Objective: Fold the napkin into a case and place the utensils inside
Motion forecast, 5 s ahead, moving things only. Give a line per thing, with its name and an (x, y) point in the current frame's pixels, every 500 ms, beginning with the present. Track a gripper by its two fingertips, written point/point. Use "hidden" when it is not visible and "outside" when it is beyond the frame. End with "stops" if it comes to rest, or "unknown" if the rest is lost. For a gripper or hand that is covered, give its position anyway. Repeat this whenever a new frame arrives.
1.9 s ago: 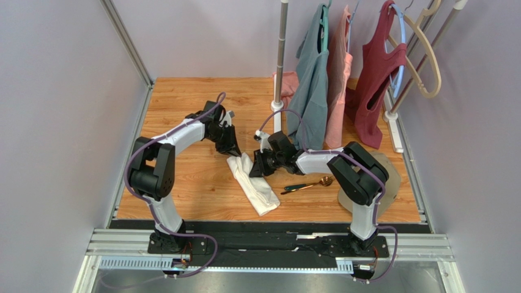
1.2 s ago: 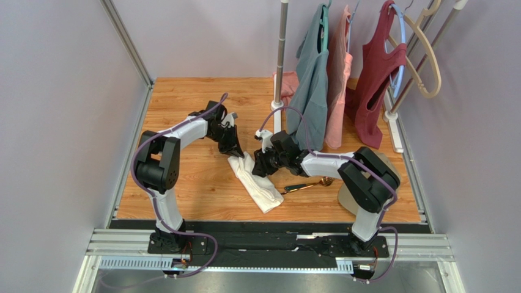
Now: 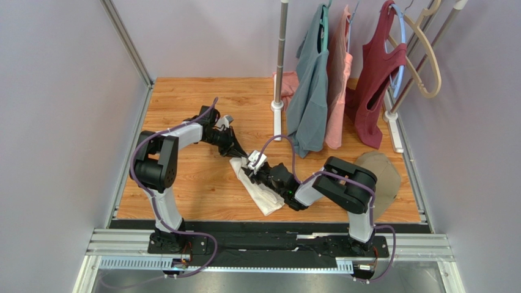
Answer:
robot's left gripper: (247, 156)/(247, 156) (247, 156)/(247, 156) (247, 156)/(247, 156) (247, 156)/(247, 156) (248, 156)/(248, 156) (248, 156)/(248, 156) (248, 156)/(248, 156) (248, 156)/(248, 156) (245, 157)/(246, 155) (234, 160)/(234, 160) (240, 166)/(240, 166)
robot's right gripper: (242, 167)/(248, 160) (243, 163)/(246, 159) (242, 164)/(247, 159) (239, 171)/(250, 164) (251, 170)/(258, 166) (247, 168)/(253, 164) (243, 165)/(250, 161) (246, 163)/(248, 162) (246, 163)/(246, 163) (250, 167)/(250, 167) (252, 168)/(252, 168)

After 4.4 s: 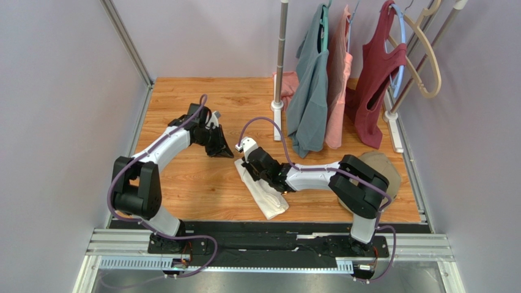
white cloth napkin: (262, 189) (264, 191) (266, 194) (269, 196) (271, 197) (273, 198) (274, 198) (275, 199) stops
robot's left gripper: (234, 157)/(234, 157) (239, 167)/(239, 167) (243, 171)/(243, 171) (243, 171)/(243, 171) (242, 162)/(243, 162) (249, 175)/(251, 175) (250, 175)/(253, 175) (251, 176)/(254, 176) (253, 174)/(253, 174) (253, 172)/(253, 172) (256, 169)/(256, 169)
robot's right gripper: (250, 167)/(250, 167) (251, 168)/(251, 168) (251, 170)/(251, 170) (255, 176)/(255, 176) (256, 177)/(256, 177) (261, 176)/(261, 176) (260, 177)/(260, 177) (261, 178)/(261, 178) stops

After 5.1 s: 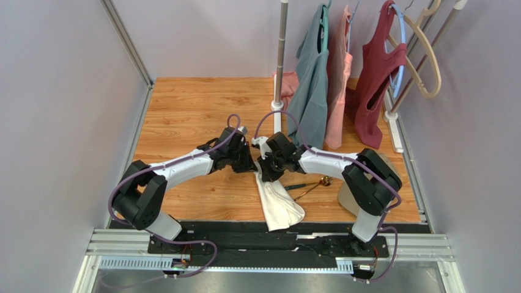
robot's left gripper: (257, 169)/(257, 169) (256, 171)/(256, 171) (250, 168)/(254, 168) (249, 173)/(253, 173) (247, 174)/(251, 174) (249, 175)/(254, 175) (252, 174)/(252, 174) (255, 170)/(255, 170) (256, 173)/(256, 173) (252, 172)/(252, 172) (249, 175)/(249, 175)
robot's right gripper: (263, 180)/(263, 180) (259, 177)/(259, 177) (257, 180)/(257, 180) (257, 180)/(257, 180) (257, 180)/(257, 180) (258, 181)/(258, 181) (258, 181)/(259, 181) (258, 181)/(258, 181) (256, 180)/(256, 180) (250, 176)/(251, 176) (247, 179)/(251, 179)

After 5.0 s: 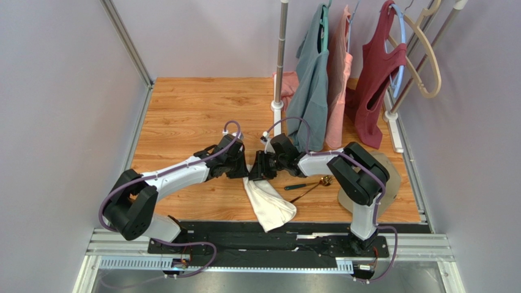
robot's left gripper: (249, 175)/(249, 175) (237, 174)/(248, 172) (239, 179)/(244, 178) (242, 176)/(245, 175) (243, 177)/(243, 177) (243, 177)/(243, 177) (242, 177)/(242, 177) (233, 178)/(243, 177) (232, 183)/(239, 182) (235, 182)/(239, 181) (236, 180)/(239, 180)

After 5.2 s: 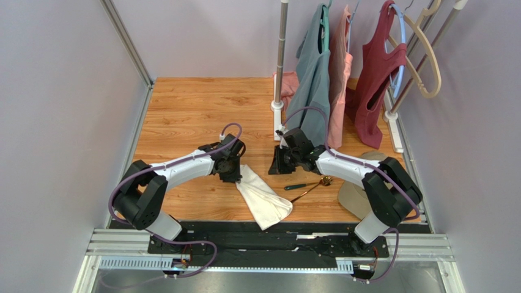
robot's left gripper: (236, 181)/(239, 181) (238, 182)/(241, 182) (239, 184)/(241, 183) (241, 183)/(244, 183) (241, 183)/(244, 183) (236, 174)/(239, 173) (240, 174)/(245, 174) (243, 176)/(243, 176) stops
robot's right gripper: (269, 173)/(269, 173) (269, 178)/(275, 177) (241, 182)/(246, 175) (246, 187)/(250, 180) (247, 182)/(248, 180) (247, 179)/(247, 179) (249, 181)/(249, 181) (248, 181)/(248, 181) (248, 184)/(248, 184) (249, 181)/(249, 181) (249, 175)/(250, 175)

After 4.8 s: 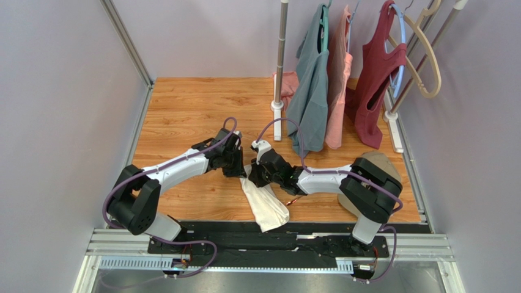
robot's left gripper: (246, 176)/(246, 176) (246, 176)/(246, 176) (245, 178)/(247, 178) (235, 184)/(246, 182) (245, 184)/(245, 184) (248, 182)/(248, 182) (245, 182)/(245, 182) (229, 170)/(229, 170) (240, 169)/(240, 169) stops
robot's right gripper: (250, 177)/(250, 177) (248, 177)/(248, 177) (247, 178)/(247, 178) (247, 177)/(247, 177) (247, 176)/(247, 176) (245, 173)/(245, 173) (242, 174)/(242, 174) (240, 175)/(241, 175) (239, 177)/(241, 177) (242, 184)/(249, 181) (254, 178)/(255, 177)

